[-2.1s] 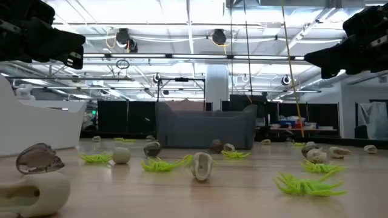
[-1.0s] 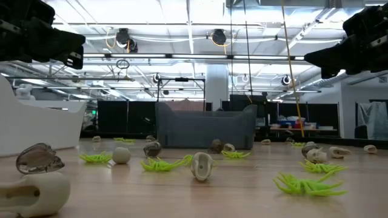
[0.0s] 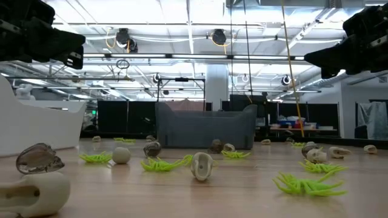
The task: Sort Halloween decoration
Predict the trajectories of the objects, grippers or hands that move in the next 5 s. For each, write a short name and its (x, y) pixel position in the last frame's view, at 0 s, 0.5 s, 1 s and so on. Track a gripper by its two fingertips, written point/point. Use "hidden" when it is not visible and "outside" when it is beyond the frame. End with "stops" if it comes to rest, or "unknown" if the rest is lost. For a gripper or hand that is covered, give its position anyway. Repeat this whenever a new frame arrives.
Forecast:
robot's left gripper: (83, 41)/(83, 41) (83, 40)/(83, 40) (83, 41)/(83, 41) (88, 44)/(88, 44) (97, 51)/(97, 51) (93, 51)/(93, 51) (93, 51)/(93, 51) (93, 52)/(93, 52) (93, 53)/(93, 53) (95, 56)/(95, 56) (96, 55)/(96, 55)
robot's right gripper: (307, 64)/(306, 64) (307, 64)/(306, 64) (307, 64)/(306, 64) (303, 44)/(303, 44) outside (274, 4)/(274, 4) (261, 37)/(262, 38) (246, 57)/(247, 57) (247, 34)/(247, 34) (252, 55)/(252, 55) (263, 65)/(263, 66)

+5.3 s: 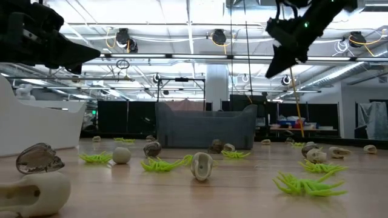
small translucent gray skull: (290, 140) (290, 140) (290, 140) (290, 140) (289, 140) (288, 140) (286, 140) (285, 140) (285, 140) (284, 140) (281, 140)
robot's left gripper: (98, 57)/(98, 57) (102, 54)/(102, 54) (115, 53)/(115, 53) (125, 61)/(125, 61) (128, 64)/(128, 64) stops
robot's right gripper: (266, 75)/(267, 75) (275, 94)/(276, 94) (273, 119)/(282, 118) (276, 127)/(287, 124) (283, 135)/(294, 131) (287, 141)/(294, 140) (284, 134)/(292, 132) (281, 133)/(290, 132) (281, 135)/(289, 134) (281, 137)/(286, 137) (285, 140)/(285, 140)

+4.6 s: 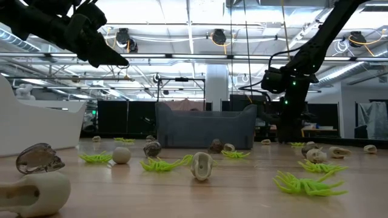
small translucent gray skull: (284, 140) (280, 140) (278, 140) (278, 140) (277, 140) (277, 140) (275, 140) (269, 130) (261, 116) (244, 93) (227, 70)
robot's right gripper: (282, 139)/(286, 139) (284, 140)/(284, 140) (276, 135)/(276, 135) (274, 127)/(279, 126) (272, 130)/(283, 130) (271, 138)/(281, 137) (273, 139)/(277, 138) (272, 138)/(274, 137) (250, 112)/(251, 112) (223, 82)/(224, 83) (221, 66)/(221, 67)

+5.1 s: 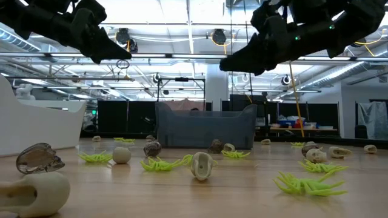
small translucent gray skull: (223, 65) (226, 64) (226, 62) (226, 64) (225, 66) (225, 71) (226, 81) hidden hidden hidden hidden
robot's left gripper: (130, 57)/(130, 57) (131, 63)/(131, 63) (139, 60)/(139, 60) (141, 59)/(141, 59) (141, 60)/(141, 60) (141, 60)/(141, 60) (141, 60)/(141, 60) (142, 61)/(142, 61) (142, 61)/(142, 61) (142, 65)/(142, 65) (138, 78)/(139, 78)
robot's right gripper: (221, 63)/(221, 64) (227, 62)/(226, 62) (227, 66)/(225, 63) (227, 66)/(226, 64) (224, 60)/(224, 62) (224, 68)/(224, 70) (223, 83)/(223, 84) (222, 90)/(224, 91) (216, 78)/(220, 81) (220, 71)/(224, 70) (219, 60)/(227, 60)

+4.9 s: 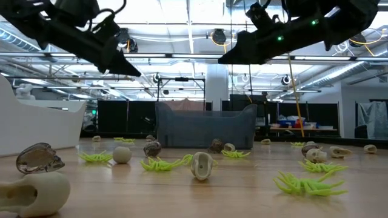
small translucent gray skull: (150, 139) (150, 139) (150, 139) (150, 139) (150, 139) (151, 139) (152, 138) (155, 127) (162, 99) (169, 67) (173, 47)
robot's left gripper: (140, 75)/(140, 74) (142, 91)/(144, 90) (142, 107)/(143, 107) (146, 120)/(148, 122) (150, 131)/(151, 134) (150, 138)/(151, 141) (152, 138)/(152, 139) (154, 130)/(155, 130) (161, 99)/(161, 99) (167, 56)/(165, 57) (171, 48)/(170, 49)
robot's right gripper: (219, 60)/(226, 59) (220, 62)/(227, 61) (222, 70)/(229, 68) (220, 70)/(227, 68) (220, 72)/(226, 70) (221, 74)/(227, 72) (221, 75)/(227, 73) (223, 80)/(229, 78) (227, 87)/(232, 84) stops

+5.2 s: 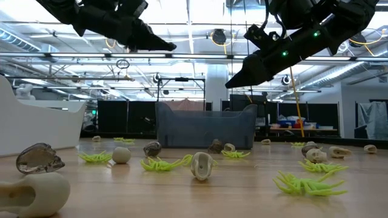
small translucent gray skull: (173, 47) (173, 46) (185, 59) (199, 74) hidden hidden hidden hidden hidden hidden hidden
robot's left gripper: (171, 48)/(170, 48) (169, 49)/(169, 46) (179, 55)/(178, 54) (197, 81)/(197, 80) (194, 98)/(195, 97) (184, 71)/(184, 69) (163, 71)/(163, 66) (161, 79)/(161, 73) (162, 78)/(163, 73) (165, 76)/(166, 71) (165, 76)/(166, 70)
robot's right gripper: (227, 84)/(232, 81) (227, 84)/(232, 82) (227, 85)/(231, 83) (239, 71)/(242, 69) (243, 78)/(248, 75) (232, 63)/(240, 63) (206, 83)/(212, 83) (208, 118)/(214, 116) (207, 127)/(213, 126) (204, 127)/(209, 127) (205, 137)/(210, 135)

